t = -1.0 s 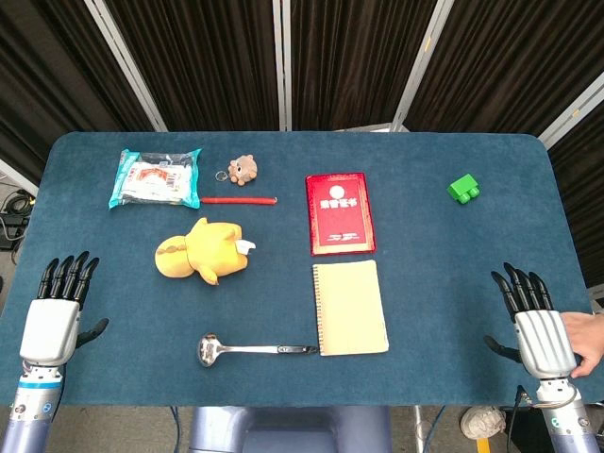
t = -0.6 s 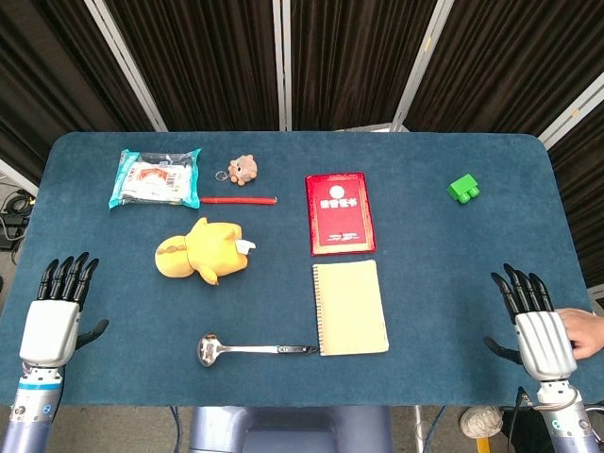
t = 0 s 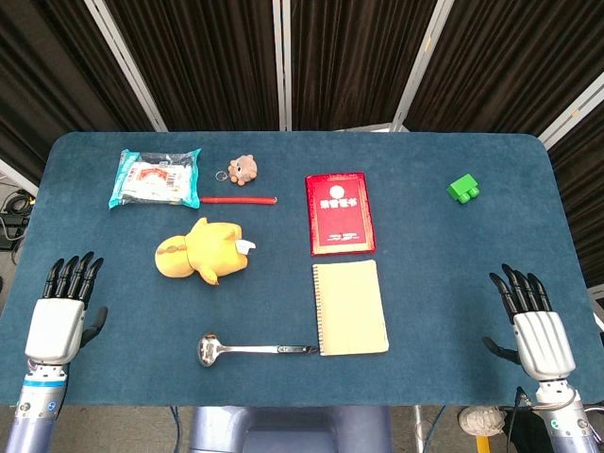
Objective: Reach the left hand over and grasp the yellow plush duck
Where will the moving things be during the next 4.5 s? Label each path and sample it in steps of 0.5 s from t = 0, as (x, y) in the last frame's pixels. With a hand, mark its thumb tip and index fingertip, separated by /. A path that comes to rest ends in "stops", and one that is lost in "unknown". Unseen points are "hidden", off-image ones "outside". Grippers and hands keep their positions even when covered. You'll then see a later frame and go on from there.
yellow plush duck: (204, 251) (204, 251) (204, 251) (204, 251) (216, 249) (210, 253) (205, 252) (202, 248) (203, 251) (206, 252)
left robot hand: (105, 308)/(102, 259) (128, 289)/(135, 240) (162, 259)/(172, 217) (192, 260)/(196, 223) (218, 259)/(227, 222) (228, 259)/(240, 221) (209, 256)/(219, 218) (185, 260)/(195, 221) (180, 257)/(189, 216) (197, 262)/(205, 223)

